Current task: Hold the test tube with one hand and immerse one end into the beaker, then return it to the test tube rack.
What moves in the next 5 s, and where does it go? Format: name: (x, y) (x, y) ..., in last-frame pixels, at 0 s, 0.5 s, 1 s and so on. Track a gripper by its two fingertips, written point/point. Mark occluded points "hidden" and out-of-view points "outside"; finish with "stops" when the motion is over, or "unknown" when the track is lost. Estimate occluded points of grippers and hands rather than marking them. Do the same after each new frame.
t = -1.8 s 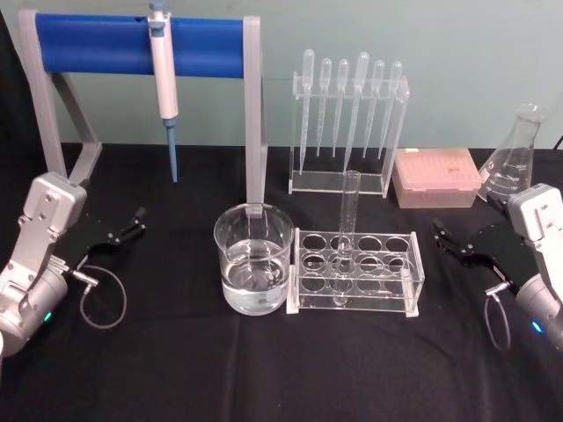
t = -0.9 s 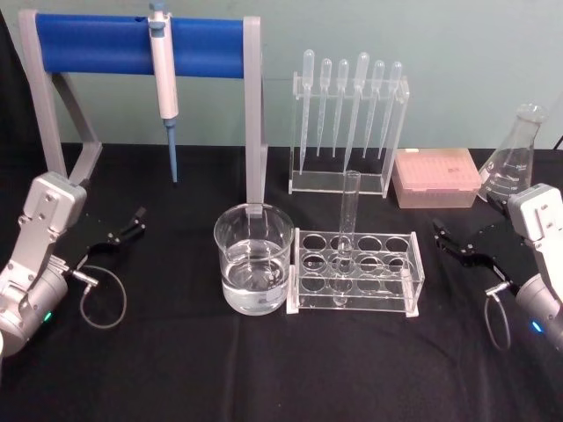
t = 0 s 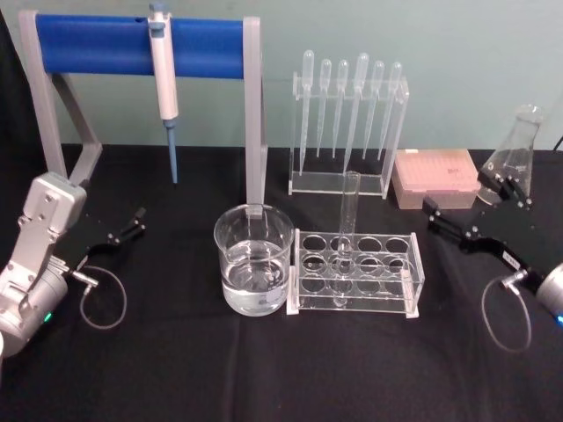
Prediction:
glass test tube: (346, 240) (346, 240) (346, 240) (346, 240) (346, 240) (346, 240) (345, 239) (345, 238) (345, 215) (347, 188) (355, 163)
robot's right gripper: (427, 206)/(480, 177) (383, 235)/(433, 208) (351, 226)/(400, 201) (328, 218)/(376, 195) (322, 211)/(371, 190) (325, 209)/(368, 190) (337, 204)/(357, 195) (342, 202)/(354, 197) (341, 194)/(352, 188) (348, 151)/(360, 143) (358, 117)/(371, 109)

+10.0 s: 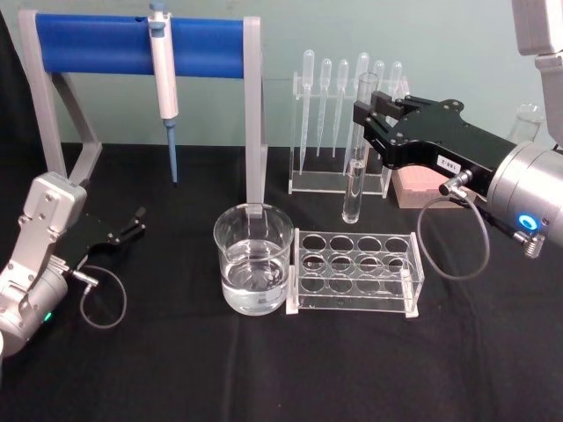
glass test tube: (359, 149) (359, 149) (355, 146) (334, 135) (304, 143) (269, 165) (249, 193) (251, 211) (254, 226) (258, 232) (259, 235)
robot's right gripper: (361, 114)/(374, 107) (361, 114)/(374, 107) (361, 114)/(374, 107) (352, 101)/(366, 94) (262, 101)/(275, 92) (246, 127)/(258, 119) (243, 163)/(254, 154) (244, 186)/(255, 177) (246, 199)/(257, 190) (254, 209)/(264, 201) (253, 211)/(263, 203)

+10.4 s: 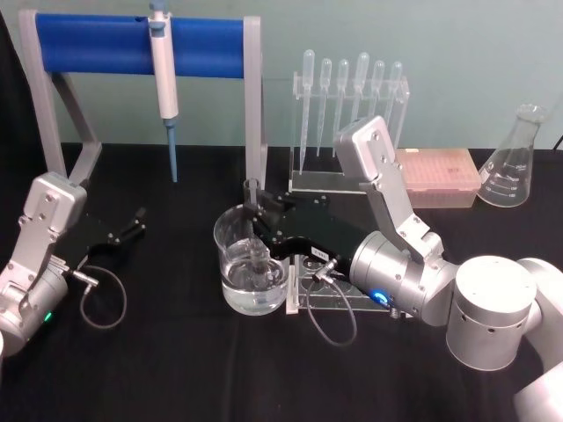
glass test tube: (256, 236) (256, 236) (256, 236) (256, 236) (256, 236) (256, 236) (256, 236) (254, 232) (283, 215) (313, 198) (337, 186)
robot's right gripper: (250, 212)/(261, 204) (250, 212)/(261, 204) (250, 212)/(261, 204) (250, 212)/(261, 204) (250, 212)/(261, 204) (250, 212)/(261, 204) (250, 212)/(261, 204) (248, 207)/(258, 198) (235, 150)/(247, 140) (282, 124)/(296, 113) (347, 166)/(360, 155)

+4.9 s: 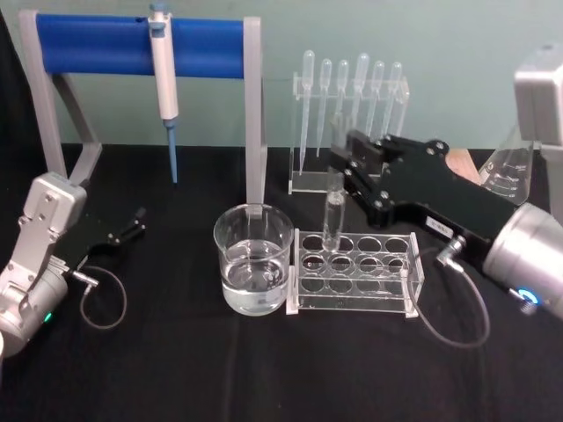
glass test tube: (336, 184) (340, 194) (345, 205) (349, 215) (348, 228) (347, 241) (343, 243) (339, 244) (342, 241) (349, 243) (355, 246)
robot's right gripper: (336, 158)/(349, 146) (359, 179)/(372, 169) (353, 184)/(365, 176) (349, 191)/(361, 183) (344, 209)/(356, 201) (345, 217)/(357, 209) (343, 218)/(357, 209) (330, 222)/(367, 198) (365, 155)/(428, 127) (456, 181)/(521, 167) (446, 208)/(507, 194)

